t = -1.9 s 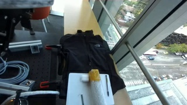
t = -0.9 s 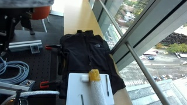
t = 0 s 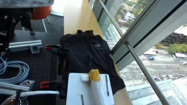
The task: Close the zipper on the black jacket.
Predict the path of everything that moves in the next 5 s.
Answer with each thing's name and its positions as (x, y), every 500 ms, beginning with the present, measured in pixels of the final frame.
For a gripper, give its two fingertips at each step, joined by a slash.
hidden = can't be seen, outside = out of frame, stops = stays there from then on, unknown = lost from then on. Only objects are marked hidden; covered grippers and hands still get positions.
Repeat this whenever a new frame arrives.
gripper: (7, 55)/(27, 29) (7, 55)/(27, 29) (7, 55)/(27, 29) (7, 55)/(27, 29) (7, 55)/(27, 29) (7, 55)/(27, 29) (7, 55)/(27, 29) (7, 55)/(27, 29) (7, 55)/(27, 29) (20, 52)/(35, 28) (57, 48)/(61, 31)

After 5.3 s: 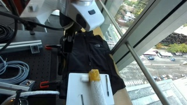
black jacket zipper pull: (90, 63) (90, 63) (90, 63) (90, 64) (90, 64) (90, 64) (90, 63) (90, 62) (89, 54) (87, 42) (86, 37)
gripper: (69, 52)/(71, 37) (89, 64)/(87, 51) (96, 64)/(93, 53) (93, 66)/(90, 56) (92, 68)/(90, 57) (92, 67)/(90, 60) (91, 63)/(91, 62) (91, 61)/(90, 60) (89, 53)/(89, 52) (88, 40)/(88, 40) (86, 34)/(86, 34)

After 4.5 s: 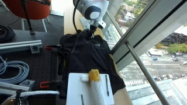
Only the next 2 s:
black jacket zipper pull: (87, 41) (86, 36) (84, 32) stops
gripper: (88, 40)/(88, 39) (86, 34)/(86, 33) (85, 30)/(84, 29) (86, 29)/(85, 28) (90, 33)/(88, 29)

